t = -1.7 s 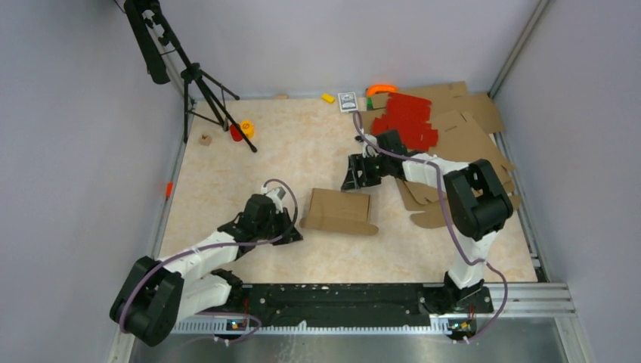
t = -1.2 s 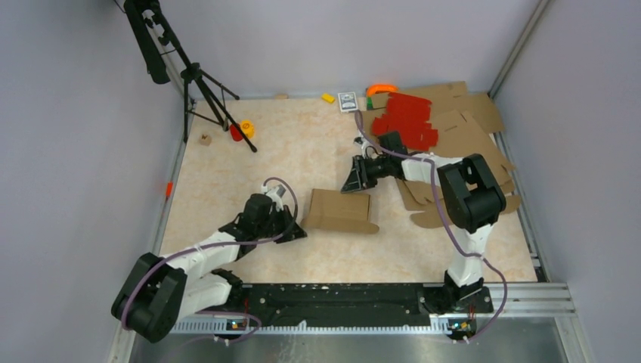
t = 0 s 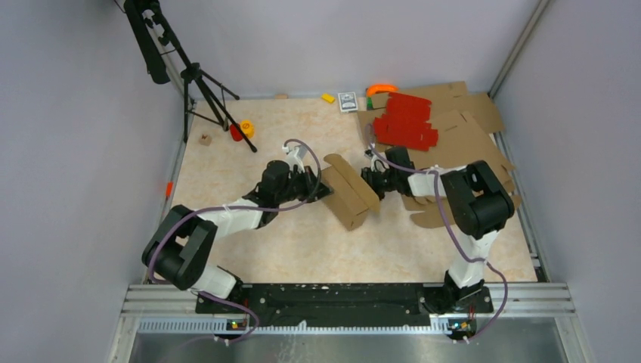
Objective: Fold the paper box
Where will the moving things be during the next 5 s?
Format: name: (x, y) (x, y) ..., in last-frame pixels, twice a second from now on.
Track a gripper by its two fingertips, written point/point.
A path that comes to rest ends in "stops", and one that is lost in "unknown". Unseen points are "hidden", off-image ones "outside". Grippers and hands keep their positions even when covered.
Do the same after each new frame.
robot's left gripper: (332, 191)/(332, 191) (320, 185)/(320, 185) (322, 201)/(325, 201) (338, 206)/(340, 206) (354, 207)/(356, 208) (311, 164)/(321, 166) (322, 147)/(332, 154) (329, 160)/(334, 165) (332, 164)/(332, 164) stops
robot's right gripper: (349, 201)/(352, 201) (358, 190)/(363, 190) (360, 182)/(373, 181) (346, 173)/(361, 175) (346, 174)/(364, 173) (367, 182)/(388, 179) (372, 203)/(391, 201) (357, 197)/(381, 186) (346, 202)/(367, 186) (346, 209)/(363, 194) (351, 206)/(363, 197)

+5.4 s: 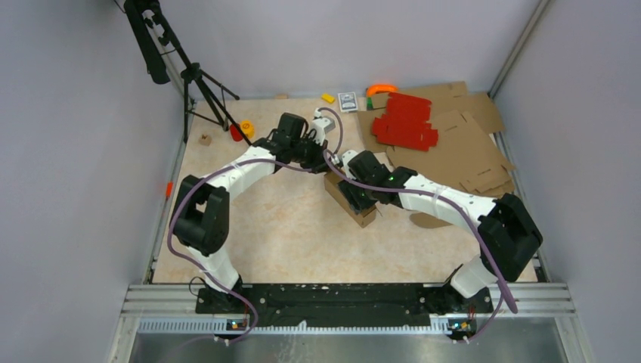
robot's right gripper: (352, 206)/(363, 197) (350, 210)/(371, 194) (369, 204)/(387, 196) (389, 200)/(397, 197) (389, 194)/(390, 194) (390, 194)/(390, 194) (388, 195)/(388, 195) (386, 196)/(386, 196) (385, 192)/(385, 192) (386, 191)/(386, 191) (383, 196)/(383, 196)

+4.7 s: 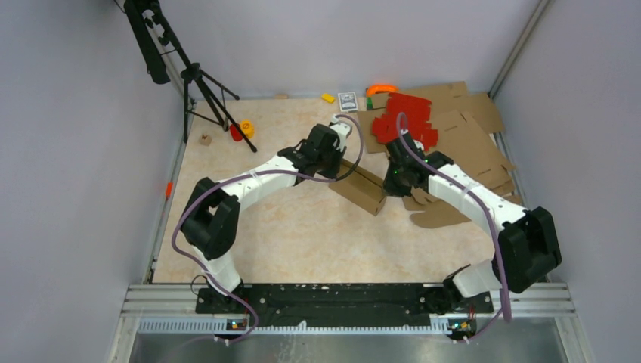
robot's left gripper: (335, 169)/(339, 171) (335, 170)/(339, 172) (338, 172)/(341, 173) (335, 174)/(341, 177) (328, 172)/(336, 175) (342, 197)/(342, 197) (354, 196)/(354, 196) (356, 196)/(356, 196) (348, 194)/(348, 194) (343, 144)/(343, 144) (347, 159)/(347, 159)
robot's right gripper: (385, 193)/(385, 193) (382, 199)/(384, 199) (372, 201)/(394, 205) (375, 179)/(394, 179) (368, 176)/(377, 175) (370, 182)/(372, 181) (366, 185)/(368, 185) (359, 192)/(363, 191) (362, 190)/(369, 188) (372, 206)/(372, 206) (373, 214)/(373, 214)

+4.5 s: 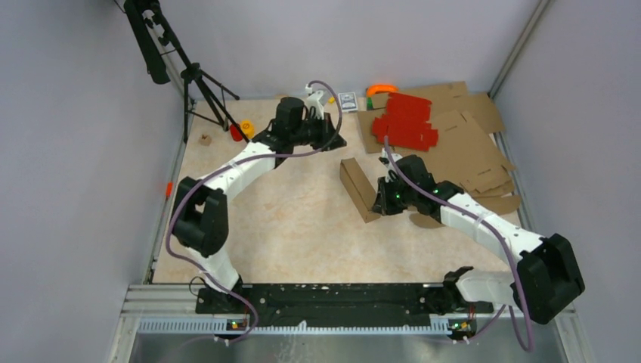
brown cardboard box: (361, 190) (361, 190) (361, 190) (361, 191) (361, 190) (361, 190) (361, 190) (358, 188) (355, 187) (348, 195) (343, 203)
robot's left gripper: (345, 143)/(345, 143) (347, 159)/(347, 159) (341, 152)/(341, 152) (345, 152)/(345, 152) (347, 165)/(347, 165) (345, 158)/(345, 158) (342, 163)/(342, 163) (314, 164)/(315, 164) (311, 168)/(312, 168) (307, 176)/(308, 176) (314, 188)/(315, 188)
robot's right gripper: (373, 209)/(373, 209) (373, 213)/(373, 213) (368, 187)/(368, 187) (372, 193)/(372, 193) (371, 202)/(371, 202) (373, 192)/(373, 192) (376, 200)/(376, 200) (381, 188)/(393, 187) (361, 177)/(361, 177) (342, 217)/(342, 217) (380, 197)/(380, 197)

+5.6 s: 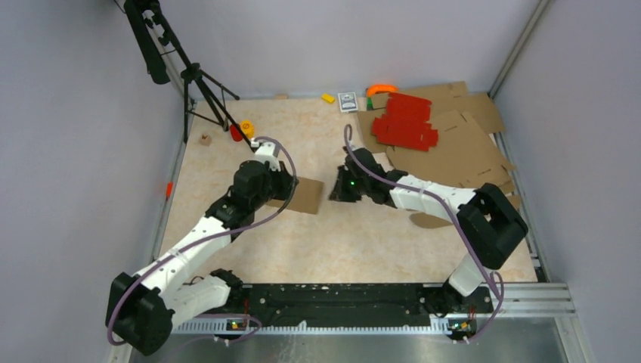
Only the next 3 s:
brown cardboard box: (295, 194) (225, 182) (218, 184) (185, 190) stops
robot's left gripper: (296, 180)/(297, 180) (300, 190)/(300, 190) (253, 179)/(253, 179) (224, 168)/(247, 155) (211, 183)/(236, 173) (219, 173)/(245, 169) (219, 172)/(245, 168)
robot's right gripper: (331, 197)/(331, 197) (346, 174)/(346, 174) (372, 175)/(372, 175) (412, 153)/(437, 159) (434, 163)/(458, 166) (429, 175)/(456, 178) (430, 174)/(458, 177)

